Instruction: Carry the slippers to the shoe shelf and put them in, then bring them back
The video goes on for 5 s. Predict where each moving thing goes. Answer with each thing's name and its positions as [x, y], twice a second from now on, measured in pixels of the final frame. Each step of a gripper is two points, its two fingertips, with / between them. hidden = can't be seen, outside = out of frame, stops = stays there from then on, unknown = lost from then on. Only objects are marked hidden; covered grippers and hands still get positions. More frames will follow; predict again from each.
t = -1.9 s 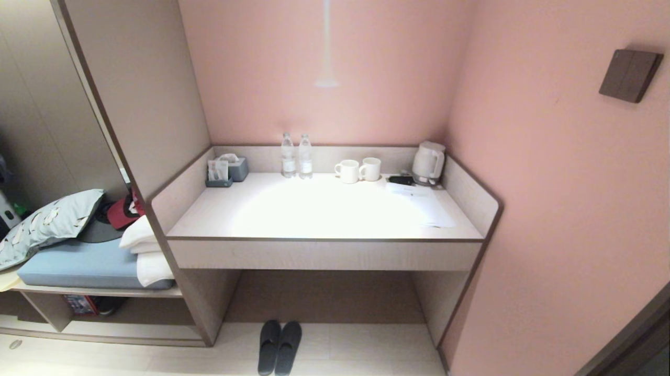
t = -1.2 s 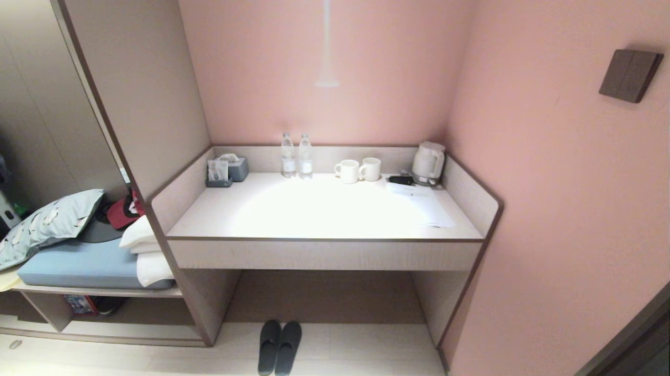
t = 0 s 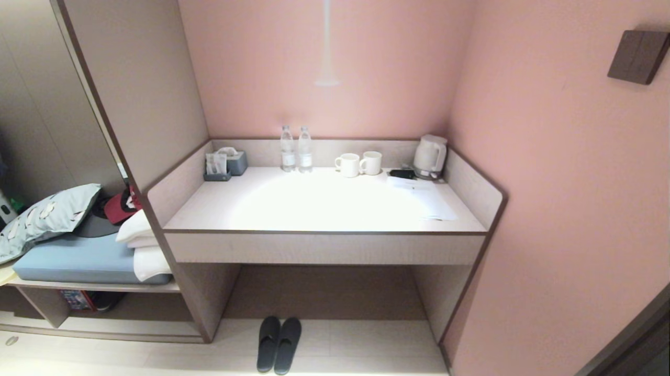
dark gray slipper: [268, 344] [267, 340] [266, 333] [264, 326] [262, 318] [259, 309] [257, 301] [256, 298] [256, 298] [256, 295] [255, 280]
dark gray slipper: [288, 346] [287, 342] [286, 335] [284, 328] [283, 320] [282, 311] [280, 303] [280, 299] [280, 299] [279, 296] [278, 282]

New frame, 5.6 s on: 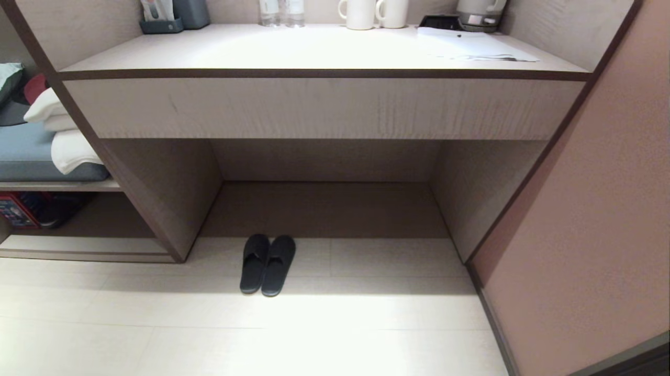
dark gray slipper: [254, 263] [251, 246] [248, 230] [244, 212] [238, 194] [232, 177] [223, 157] [211, 136] [197, 113] [178, 87] [157, 61]
dark gray slipper: [277, 265] [276, 249] [274, 232] [271, 214] [268, 196] [264, 179] [258, 160] [251, 139] [242, 115] [229, 89] [214, 64]

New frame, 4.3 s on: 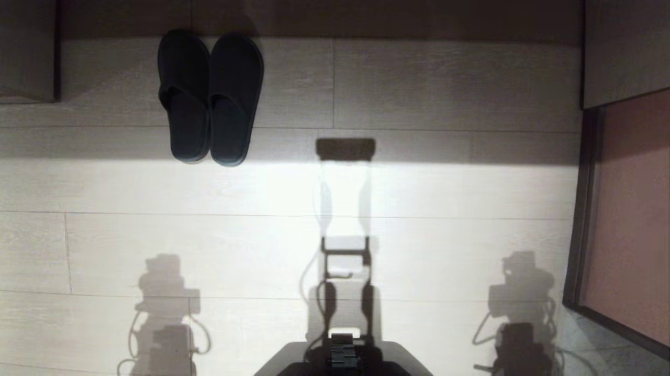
dark gray slipper: [185, 95] [164, 70] [152, 54] stops
dark gray slipper: [234, 97] [219, 72] [210, 57] stops
robot's left gripper: outside outside outside outside outside outside [38, 169]/[41, 169] [121, 126]/[123, 126] [115, 95]/[118, 94] [130, 109]/[132, 109] [136, 102]/[138, 102]

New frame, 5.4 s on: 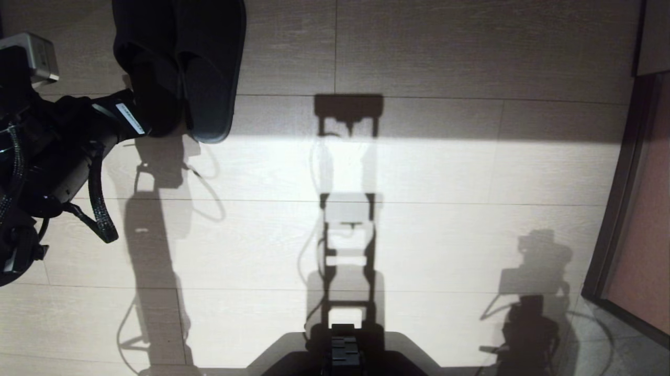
dark gray slipper: [152, 54] [152, 54] [152, 54] [152, 54] [152, 54] [152, 54] [152, 54] [152, 54] [152, 54] [152, 45] [150, 31]
dark gray slipper: [210, 57] [210, 57] [210, 57] [210, 57] [210, 57] [210, 57] [210, 57] [210, 57] [210, 57] [210, 48] [208, 33]
robot's left gripper: [125, 86]/[127, 86] [106, 89]/[145, 81] [119, 103]/[170, 94] [131, 111]/[185, 100] [135, 98]/[190, 85] [145, 85]/[198, 72] [129, 59]/[183, 41] [137, 58]/[190, 40] [149, 55]/[200, 38] [145, 34]/[196, 16] [137, 13]/outside

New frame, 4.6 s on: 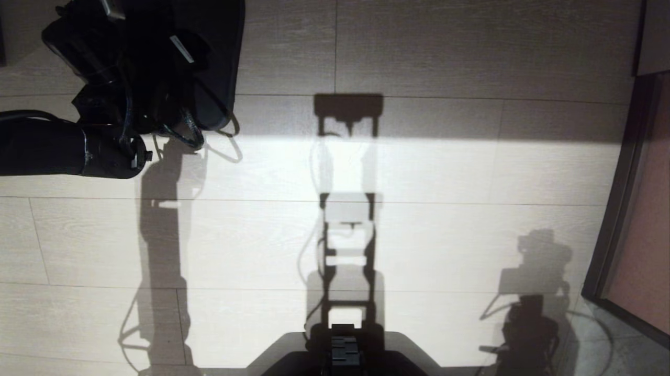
dark gray slipper: [152, 43] [150, 29] [153, 28] [150, 25] [147, 22] [128, 18] [98, 14] [68, 10] [43, 14] [22, 31] [5, 89]
dark gray slipper: [210, 46] [207, 31] [207, 30] [206, 26] [204, 22] [186, 18] [157, 14] [129, 10] [111, 15] [92, 31] [53, 89]
robot's left gripper: [142, 28]/[194, 9] [138, 14]/outside [141, 10]/outside [139, 6]/outside outside outside outside outside outside [49, 5]/[53, 5] outside

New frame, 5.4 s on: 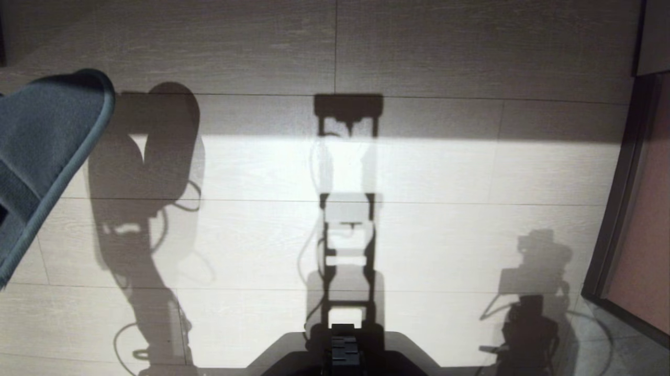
dark gray slipper: [3, 151] [8, 222] [13, 292] [22, 345] [37, 357] stops
dark gray slipper: [37, 167] [57, 233] [77, 299] [101, 348] [123, 360] stops

